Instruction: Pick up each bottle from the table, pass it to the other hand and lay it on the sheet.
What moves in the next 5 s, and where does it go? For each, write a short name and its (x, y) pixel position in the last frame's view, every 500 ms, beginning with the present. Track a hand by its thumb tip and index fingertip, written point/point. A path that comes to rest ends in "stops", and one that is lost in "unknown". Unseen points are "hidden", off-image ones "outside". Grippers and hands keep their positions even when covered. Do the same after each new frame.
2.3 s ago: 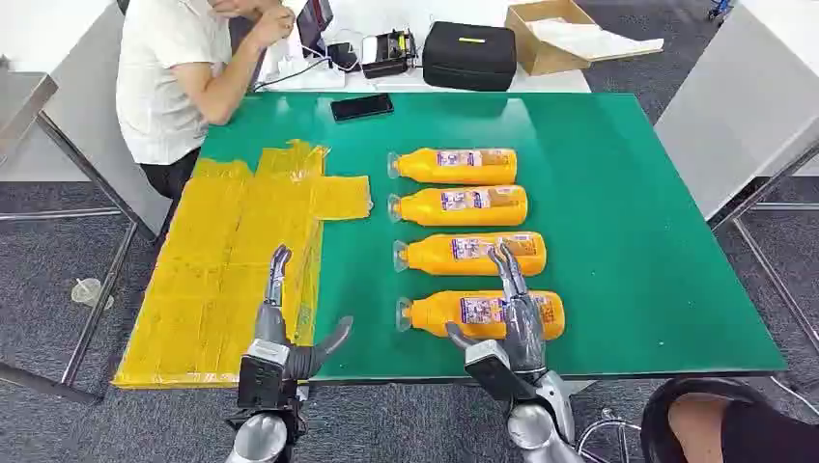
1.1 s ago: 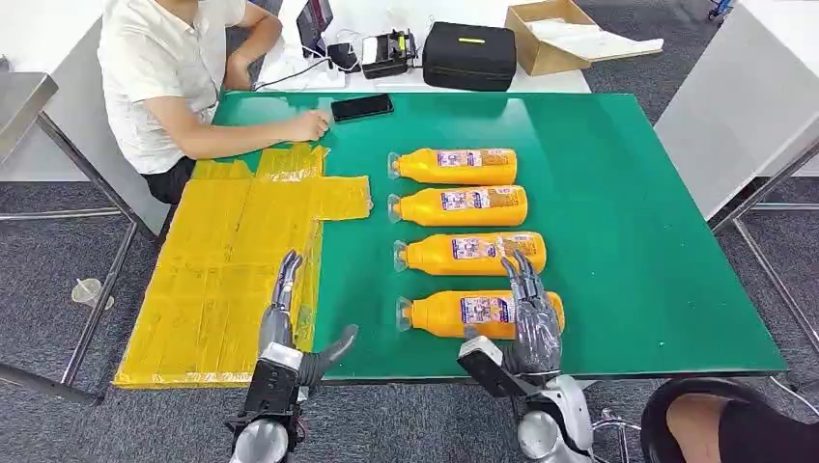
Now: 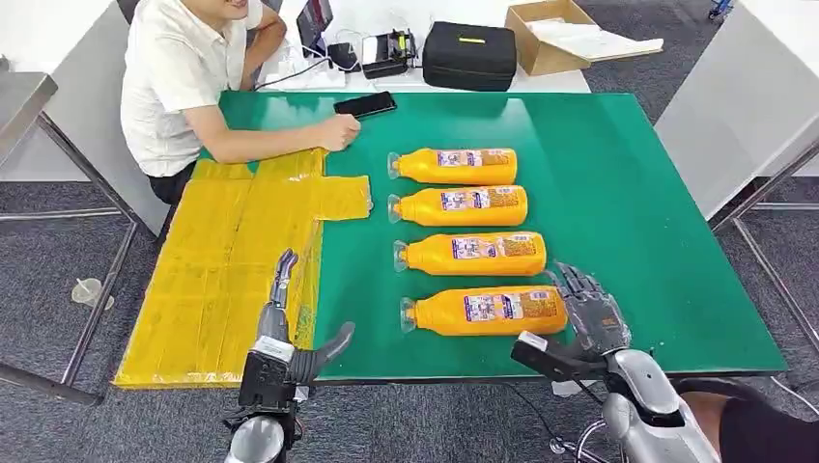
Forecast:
orange detergent bottle: (486, 311) (486, 311) (484, 310) (481, 306) (480, 300) (485, 297) (466, 309) (431, 300) (397, 290) (369, 297) (344, 296)
left robot hand: (351, 324)/(290, 251) (354, 321)/(296, 246) (357, 319)/(297, 243) (359, 317)/(299, 240) (360, 315)/(299, 238) (360, 315)/(299, 238) (358, 314)/(313, 245) (366, 324)/(324, 256) (376, 335)/(332, 266) (382, 328)/(337, 257) (371, 314)/(345, 245)
right robot hand: (532, 338)/(548, 271) (520, 334)/(531, 276) (515, 332)/(529, 273) (512, 330)/(523, 273) (510, 327)/(516, 275) (516, 328)/(521, 276) (500, 344)/(502, 290) (463, 340)/(470, 283) (427, 334)/(439, 275) (404, 343)/(413, 281) (378, 347)/(388, 285)

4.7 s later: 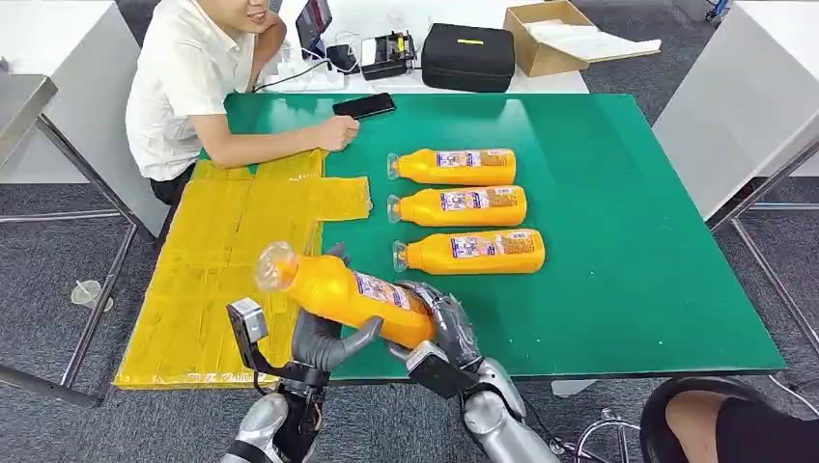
orange detergent bottle: (353, 298) (338, 295) (337, 293) (314, 273) (300, 279) (296, 282) (291, 289) stops
left robot hand: (380, 320)/(342, 244) (365, 311)/(347, 246) (356, 310)/(335, 257) (339, 297)/(313, 244) (323, 296)/(319, 247) (320, 299)/(321, 252) (321, 304)/(318, 258) (336, 292)/(320, 249) (343, 295)/(327, 244) (369, 292)/(356, 213) (409, 307)/(392, 213)
right robot hand: (389, 345)/(398, 284) (370, 348)/(381, 285) (366, 363)/(385, 275) (457, 303)/(509, 242) (519, 267)/(596, 216) (529, 259)/(611, 211) (518, 257)/(600, 211) (512, 257)/(594, 211) (506, 261)/(580, 213) (491, 273)/(533, 215) (486, 284)/(514, 223)
person's right hand: (352, 119)/(360, 125) (352, 119)/(360, 125) (352, 119)/(360, 125) (352, 119)/(360, 125) (352, 119)/(360, 125) (352, 119)/(360, 125) (352, 119)/(360, 126) (352, 122)/(360, 128) (352, 122)/(360, 129) (352, 121)/(360, 127) (390, 191)/(389, 205)

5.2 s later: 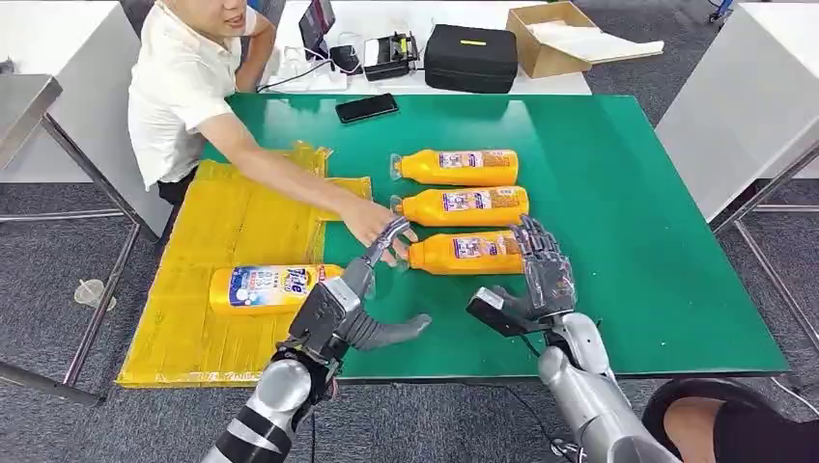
orange detergent bottle: (288, 289) (288, 289) (278, 270) (264, 221) (255, 163) (260, 155) stops
orange detergent bottle: (471, 252) (495, 266) (498, 269) (496, 269) (496, 267) (499, 262) (487, 254) (452, 257) (411, 267) (369, 277) (355, 283)
left robot hand: (429, 318)/(408, 221) (439, 323)/(414, 224) (439, 327)/(415, 226) (438, 330)/(415, 229) (438, 330)/(415, 229) (440, 324)/(411, 222) (406, 308)/(377, 224) (386, 302)/(358, 228) (390, 304)/(359, 230) (393, 307)/(359, 231) (387, 294)/(348, 224)
right robot hand: (486, 289)/(514, 228) (487, 292)/(512, 233) (497, 291)/(522, 235) (505, 290)/(530, 236) (510, 287)/(533, 240) (521, 286)/(536, 246) (506, 295)/(521, 248) (468, 308)/(485, 254) (430, 321)/(446, 262) (392, 335)/(406, 270) (373, 341)/(387, 278)
person's right hand: (416, 238)/(408, 257) (443, 261)/(433, 281) (373, 244)/(365, 275) (305, 196)/(298, 235) (288, 124)/(286, 149) (315, 98)/(320, 109) (349, 111)/(352, 122) (357, 112)/(359, 123) (360, 112)/(362, 123) stops

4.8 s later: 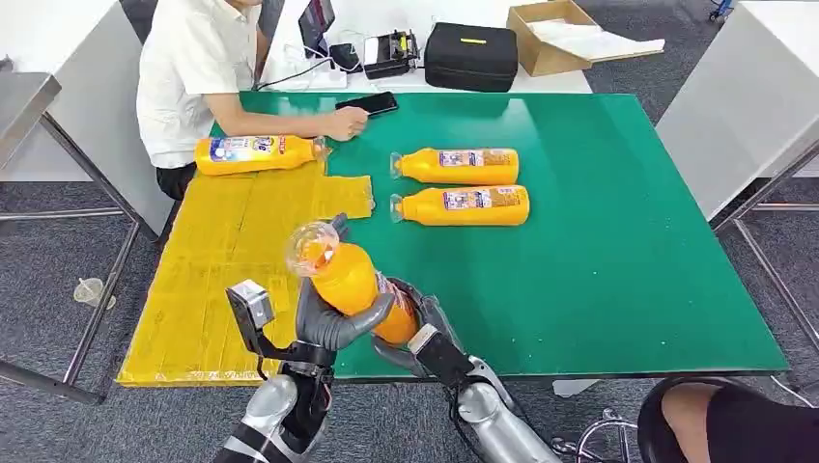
orange detergent bottle: (356, 284) (354, 283) (362, 284) (319, 282) (298, 286) (293, 292) stops
orange detergent bottle: (461, 206) (461, 206) (461, 206) (461, 206) (461, 206) (461, 206) (461, 206) (461, 206) (474, 223) (495, 251) (505, 263)
left robot hand: (390, 297)/(344, 215) (381, 290)/(354, 237) (394, 292)/(363, 240) (352, 303)/(347, 247) (332, 308)/(337, 254) (330, 307)/(333, 260) (344, 303)/(342, 256) (358, 299)/(350, 251) (384, 307)/(372, 244) (419, 325)/(404, 236) (433, 333)/(417, 232)
right robot hand: (375, 343)/(389, 279) (370, 338)/(385, 278) (379, 350)/(404, 266) (512, 287)/(580, 230) (549, 259)/(629, 212) (526, 257)/(599, 206) (520, 261)/(587, 209) (513, 266)/(574, 211) (505, 272)/(553, 216) (495, 281)/(526, 222) (494, 285)/(517, 226)
person's right hand: (363, 113)/(366, 123) (365, 113)/(367, 123) (365, 113)/(367, 123) (364, 113)/(366, 123) (362, 113)/(365, 123) (364, 117)/(366, 128) (382, 142)/(379, 156) (399, 167)/(393, 184) (421, 196)/(411, 217) (447, 229)/(433, 253) (413, 252)/(400, 277)

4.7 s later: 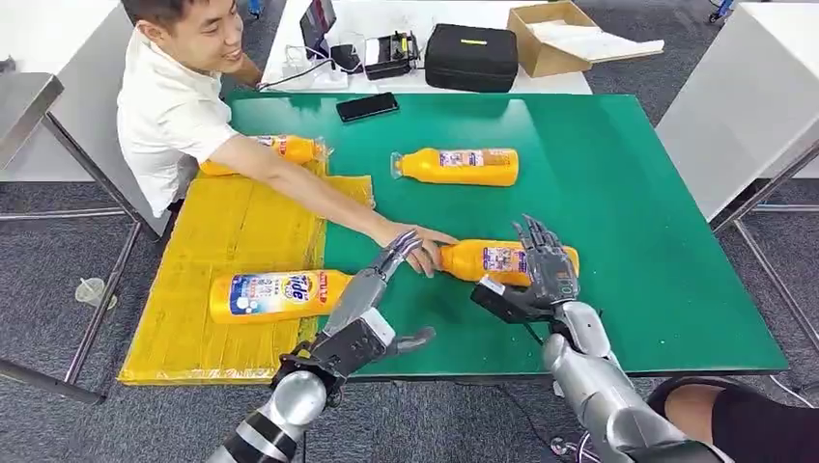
orange detergent bottle: (289, 294) (285, 294) (277, 279) (258, 211) (246, 192) stops
orange detergent bottle: (504, 262) (506, 264) (508, 264) (512, 262) (519, 256) (501, 253) (483, 249) (467, 239) (444, 244) (411, 247) (379, 249)
left robot hand: (433, 333)/(417, 233) (433, 333)/(417, 232) (433, 333)/(416, 233) (428, 336)/(412, 237) (423, 336)/(403, 238) (404, 315)/(371, 228) (384, 294)/(339, 218) (369, 282)/(323, 215) (372, 285)/(334, 216) (389, 289)/(341, 218) (404, 291)/(349, 216)
right robot hand: (491, 284)/(516, 224) (496, 285)/(519, 228) (503, 285)/(525, 232) (520, 281)/(544, 235) (527, 280)/(552, 242) (511, 287)/(533, 241) (495, 294)/(514, 240) (478, 289)/(498, 232) (457, 293)/(476, 232) (429, 296)/(444, 233) (402, 301)/(413, 235)
person's right hand: (457, 242)/(442, 267) (384, 258)/(372, 284) (321, 259)/(310, 283) (297, 198)/(283, 218) (275, 145)/(272, 166) (277, 117)/(277, 134) (279, 89)/(281, 102) (280, 78)/(283, 90) stops

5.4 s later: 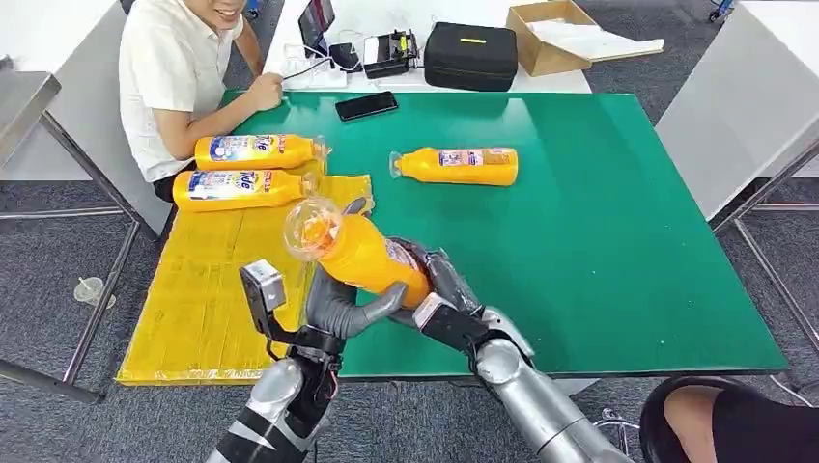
orange detergent bottle: (361, 255) (354, 256) (337, 256) (327, 252) (325, 268) (314, 283) (294, 291) (286, 292) (285, 288) (284, 284) (284, 281)
left robot hand: (403, 287)/(363, 200) (398, 285)/(358, 198) (379, 275)/(338, 220) (373, 269)/(329, 218) (350, 290)/(328, 236) (328, 307)/(322, 252) (316, 310)/(309, 259) (315, 307)/(307, 259) (323, 301)/(312, 253) (330, 294)/(316, 247) (337, 292)/(320, 240)
right robot hand: (388, 312)/(394, 239) (380, 316)/(385, 244) (366, 326)/(375, 249) (375, 336)/(392, 249) (465, 298)/(516, 232) (539, 272)/(617, 224) (570, 272)/(658, 230) (577, 271)/(667, 231) (568, 268)/(654, 229) (559, 266)/(641, 226) (559, 267)/(641, 228)
person's right hand: (279, 78)/(282, 90) (279, 78)/(282, 90) (280, 78)/(283, 90) (279, 78)/(282, 90) (277, 77)/(280, 89) (315, 99)/(318, 113) (383, 135)/(382, 154) (414, 151)/(410, 172) (421, 154)/(412, 175) (429, 157)/(415, 178) (434, 161)/(418, 179)

